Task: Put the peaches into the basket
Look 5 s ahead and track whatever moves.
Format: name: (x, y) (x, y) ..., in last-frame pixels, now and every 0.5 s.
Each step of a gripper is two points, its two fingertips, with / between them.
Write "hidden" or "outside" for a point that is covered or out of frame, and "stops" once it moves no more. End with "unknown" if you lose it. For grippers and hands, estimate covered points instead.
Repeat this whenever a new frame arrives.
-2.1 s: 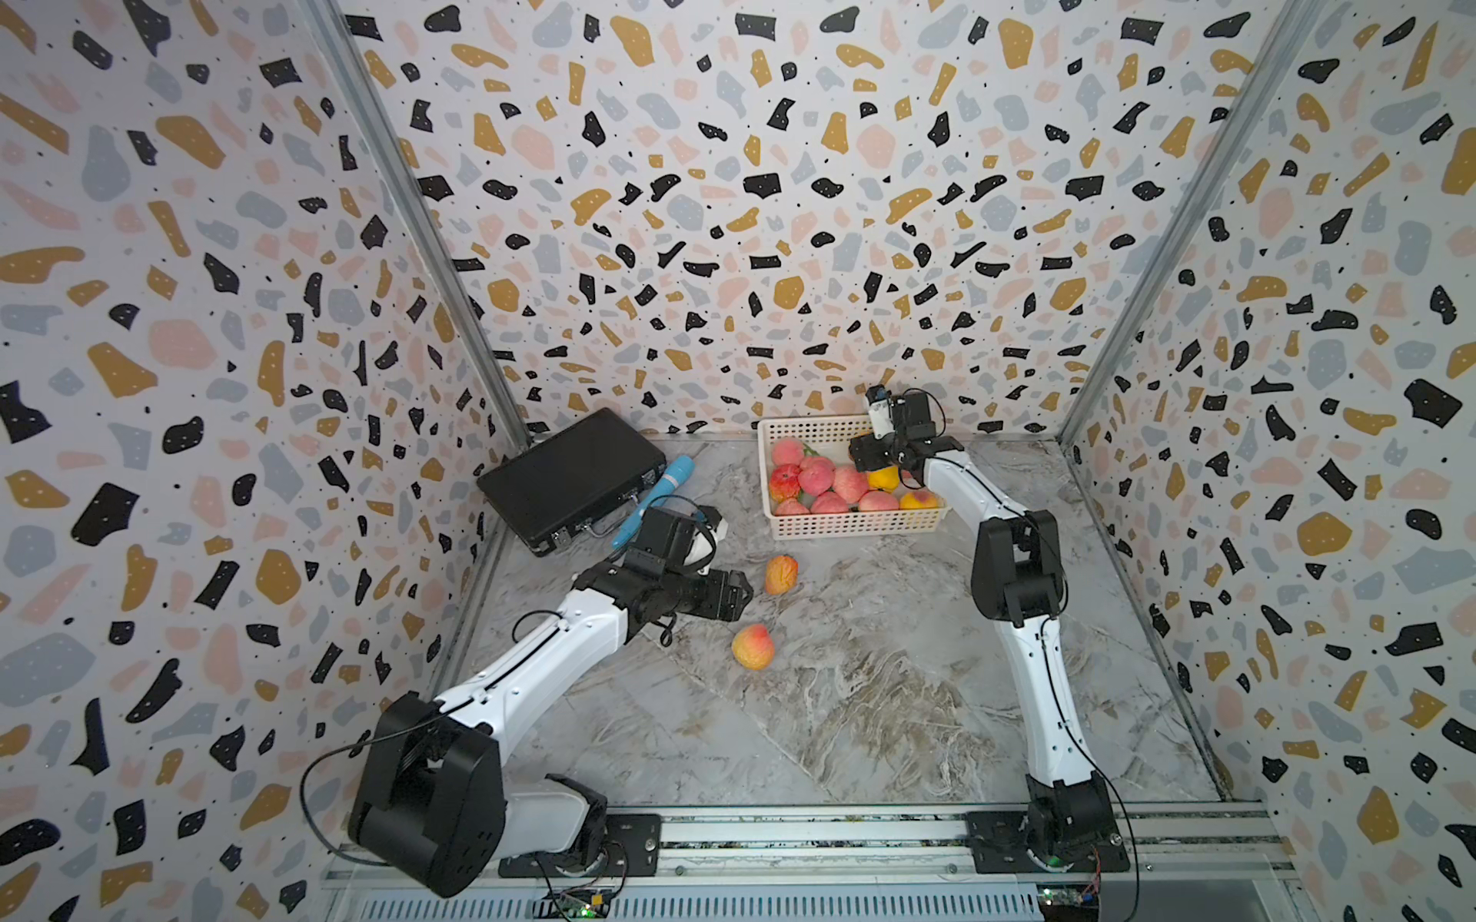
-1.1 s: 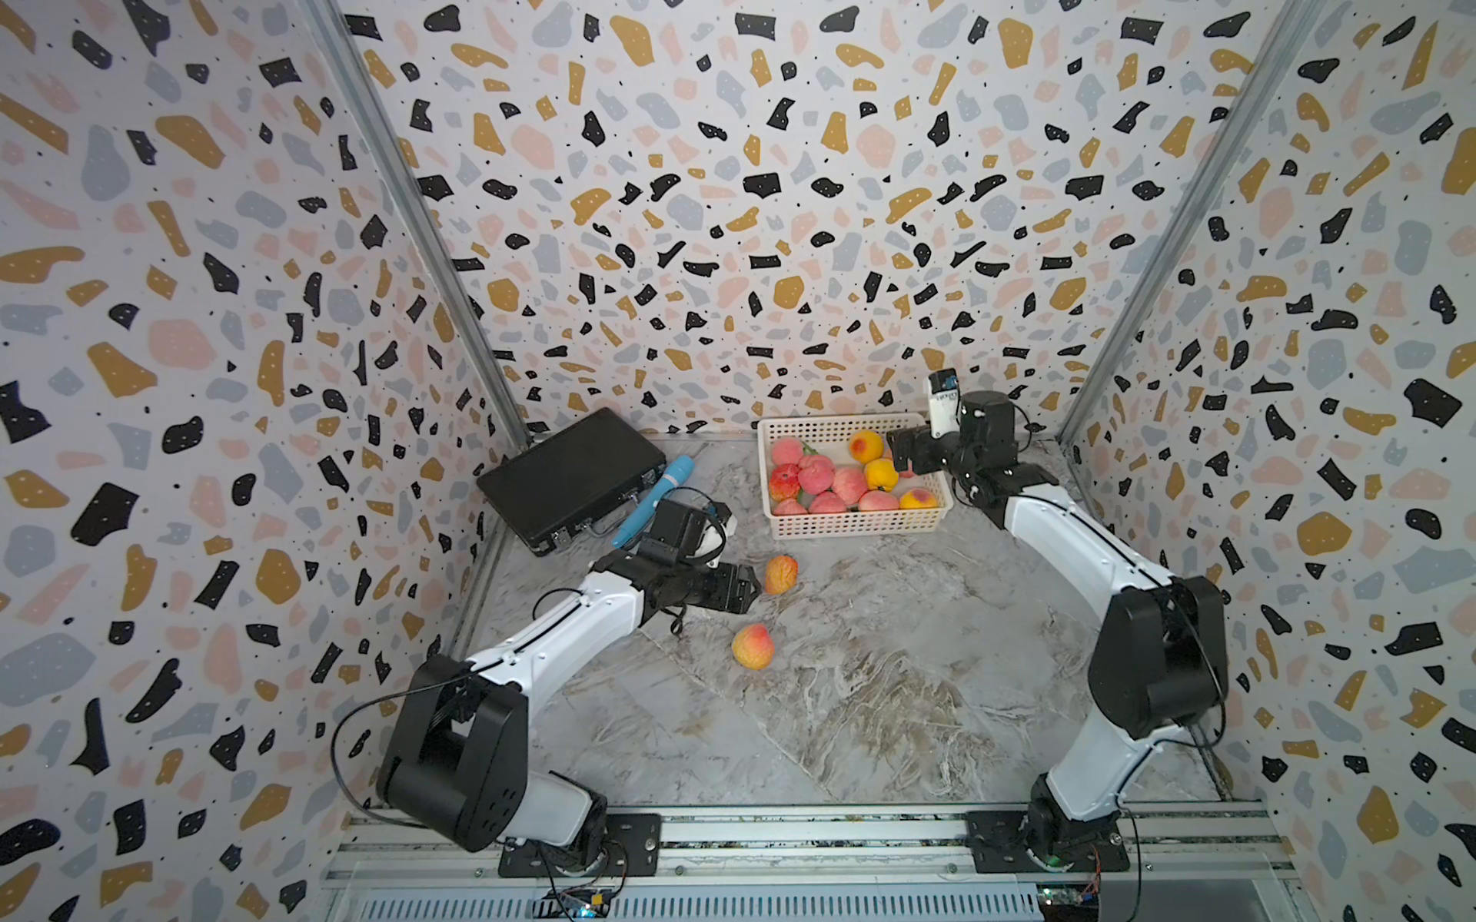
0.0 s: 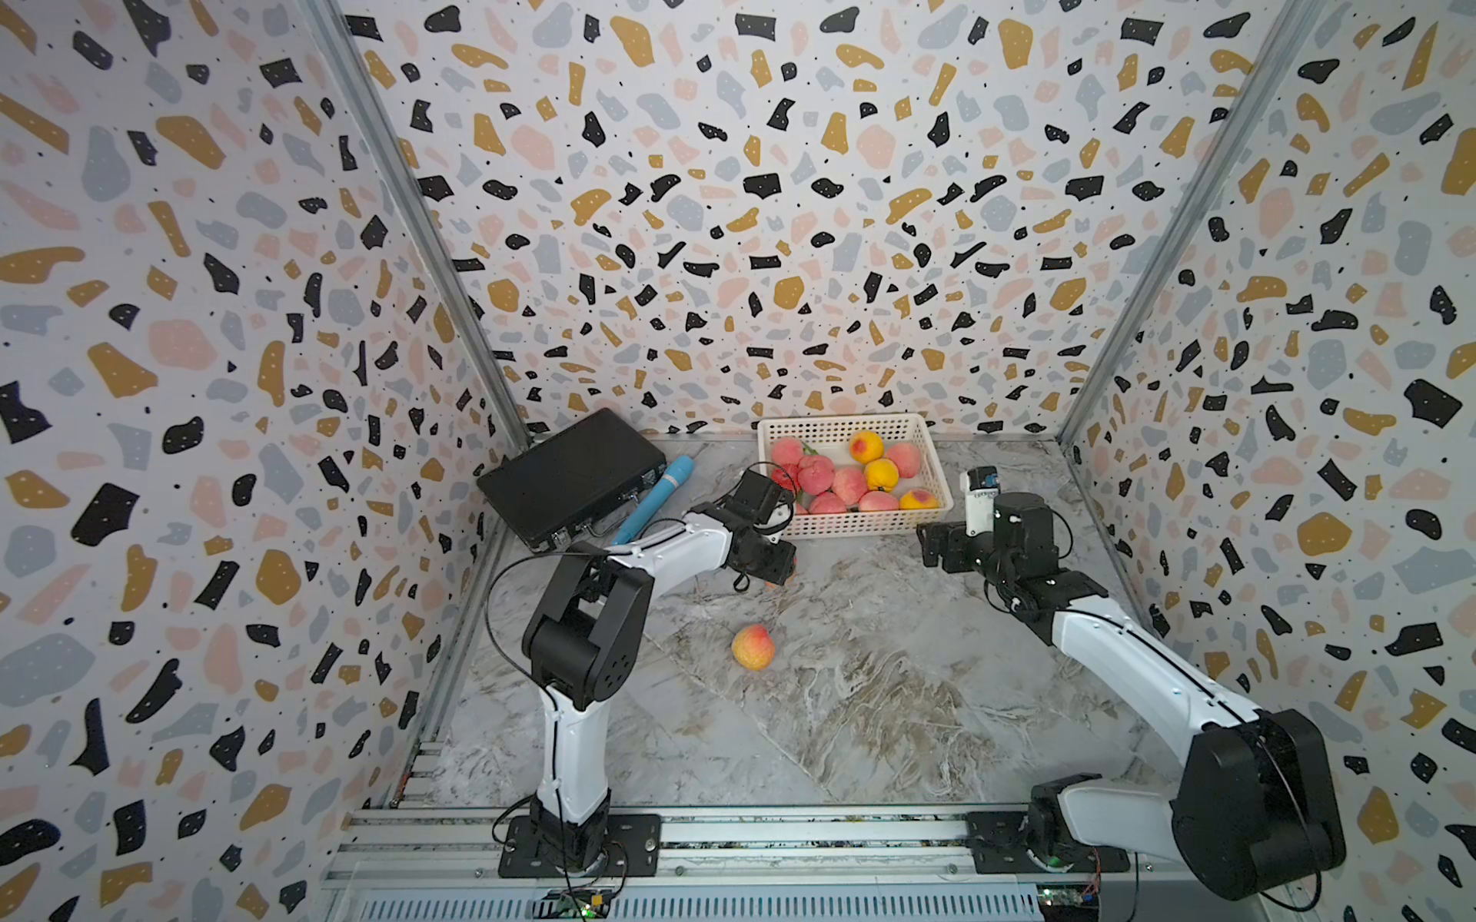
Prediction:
yellow-pink peach: (752, 645) (752, 645) (752, 645) (752, 645) (752, 645) (752, 645) (752, 645) (752, 645) (757, 641) (764, 635) (793, 551)
robot's left gripper: (769, 564)/(793, 572) (778, 551)/(799, 559) (812, 437)/(834, 448) (816, 428)/(836, 438) (811, 418)/(839, 432) (804, 439)/(831, 452) (726, 466)/(763, 473) (680, 540)/(720, 539) (667, 553)/(707, 551) (663, 560)/(702, 557) (671, 566)/(709, 562)
robot's right gripper: (919, 528)/(972, 524) (921, 524)/(974, 521) (921, 530)/(973, 532) (921, 535)/(970, 537) (918, 536)/(965, 538) (911, 538)/(956, 540) (846, 572)/(891, 560) (762, 645)/(806, 622) (729, 642)/(770, 623) (735, 655)/(765, 640) (782, 559)/(811, 545)

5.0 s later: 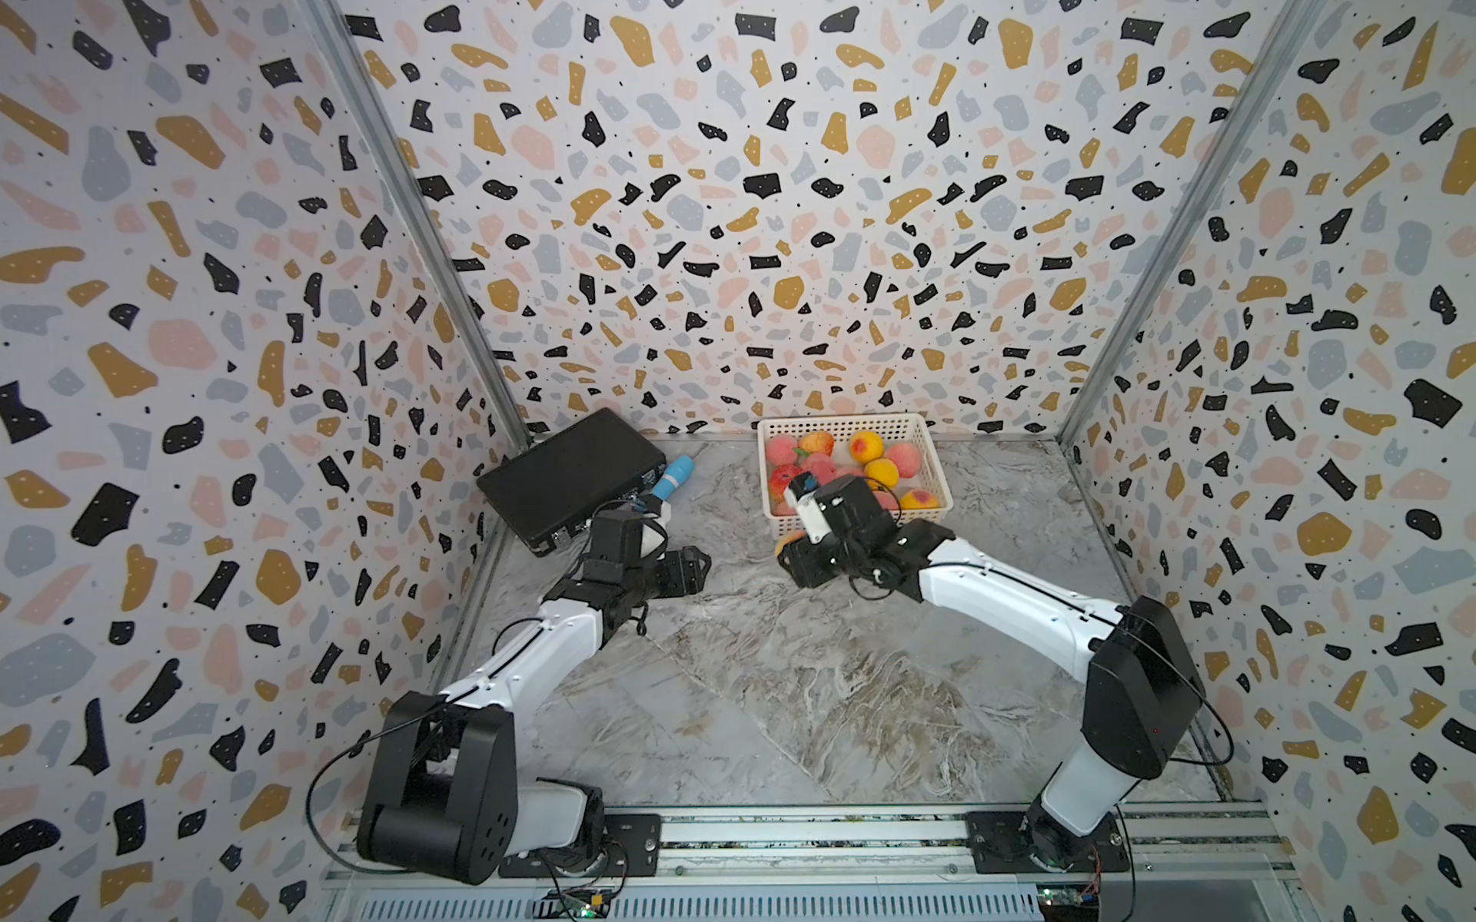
yellow-pink peach: (793, 551) hidden hidden (846, 449) stops
robot's left gripper: (671, 566)/(709, 562) (677, 570)/(714, 566) (681, 578)/(717, 574) (684, 583)/(720, 579) (691, 574)/(727, 574) (684, 577)/(722, 578) (663, 576)/(706, 578) (645, 565)/(697, 569) (571, 569)/(632, 562) (581, 585)/(638, 579) (592, 574)/(647, 573)
robot's right gripper: (782, 559)/(811, 545) (836, 451)/(863, 439) (829, 440)/(856, 428) (820, 445)/(856, 431) (867, 418)/(916, 402) (962, 559)/(1025, 553) (986, 588)/(1047, 593) (989, 577)/(1048, 585) stops

